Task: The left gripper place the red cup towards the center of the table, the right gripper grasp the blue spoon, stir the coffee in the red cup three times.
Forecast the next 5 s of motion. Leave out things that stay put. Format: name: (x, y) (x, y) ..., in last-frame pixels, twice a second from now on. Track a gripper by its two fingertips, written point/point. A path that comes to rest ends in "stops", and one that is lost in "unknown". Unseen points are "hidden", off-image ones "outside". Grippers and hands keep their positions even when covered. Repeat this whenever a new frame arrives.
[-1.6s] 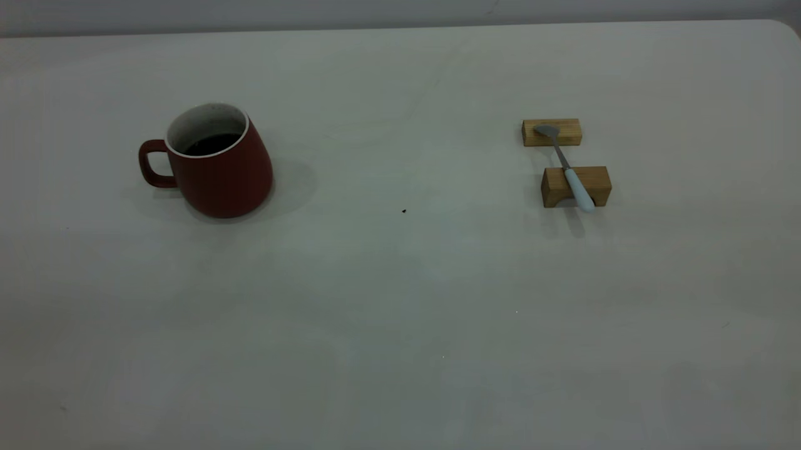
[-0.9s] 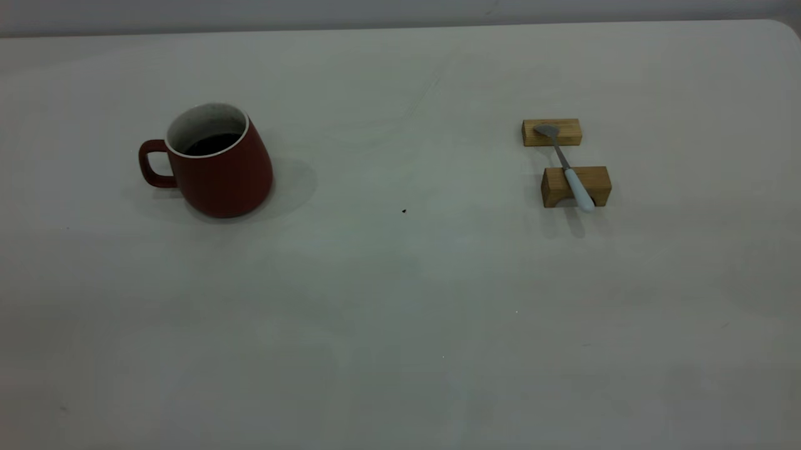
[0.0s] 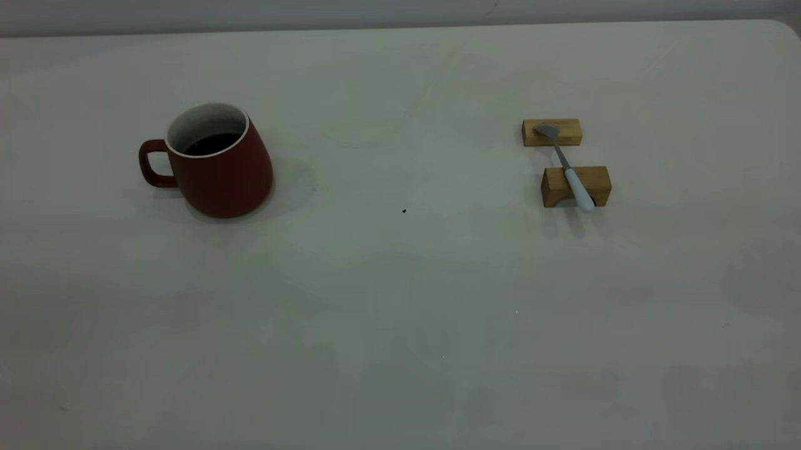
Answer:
red cup with coffee: (214, 161) (214, 161) (214, 161) (214, 161) (214, 161) (215, 161) (232, 162) (294, 167) (358, 171) stops
robot's left gripper: outside outside outside (10, 44)/(35, 84) (88, 70)/(93, 105) (142, 111)/(136, 147) (170, 134)/(164, 171) (275, 136)/(272, 174) (299, 130)/(301, 168) outside outside

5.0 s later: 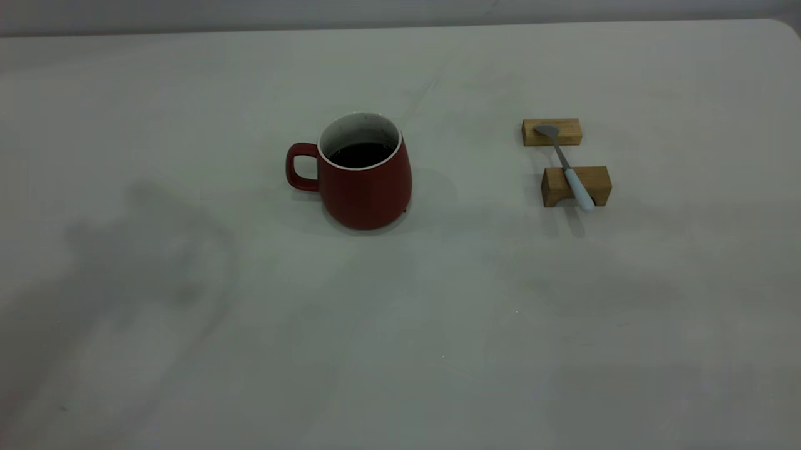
robot's right gripper: outside outside outside outside outside outside (702, 80)/(753, 99) (585, 154)/(636, 168) (559, 180)/(608, 187) (556, 213)/(603, 216) (571, 211)/(591, 212)

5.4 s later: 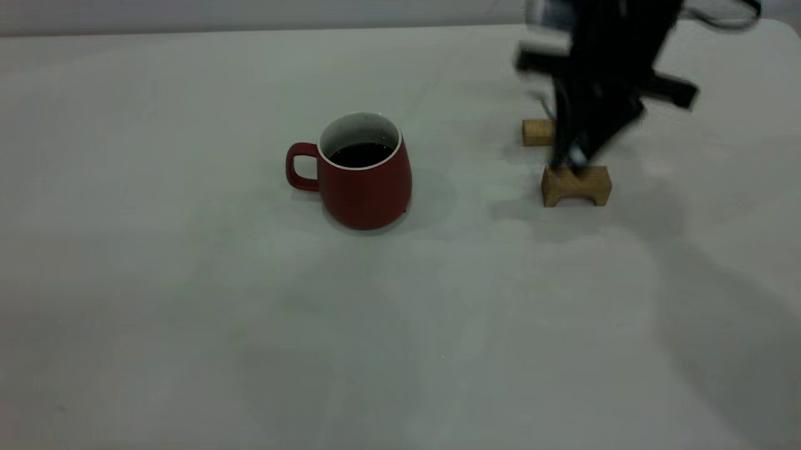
blue-handled spoon: (559, 126) (353, 78) (321, 47) (361, 98) (354, 112) (353, 115) (356, 117) (342, 115) (361, 136) (359, 138) (348, 130)
robot's right gripper: (561, 166)/(574, 168) (313, 89)/(324, 103) outside (316, 33)/(315, 42) (313, 62)/(312, 71) (337, 75)/(336, 83) (330, 66)/(328, 75) (297, 59)/(296, 68) (336, 84)/(334, 92) (323, 85)/(321, 94) (352, 103)/(381, 147)

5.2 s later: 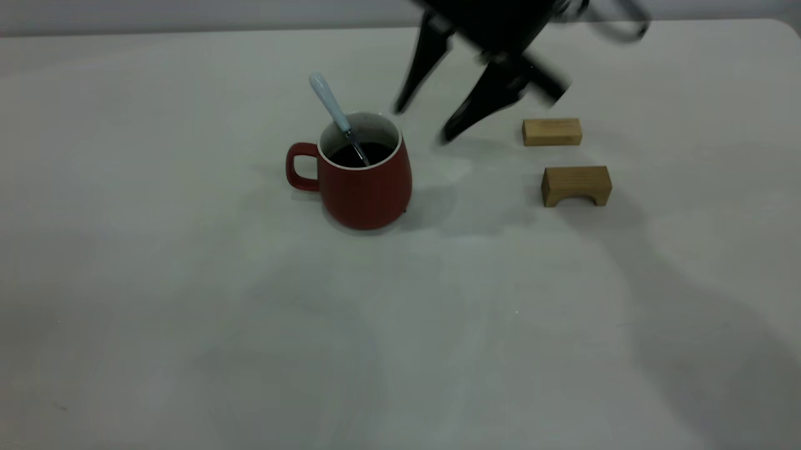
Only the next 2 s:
robot's right gripper: (401, 101)/(444, 131) outside outside outside outside

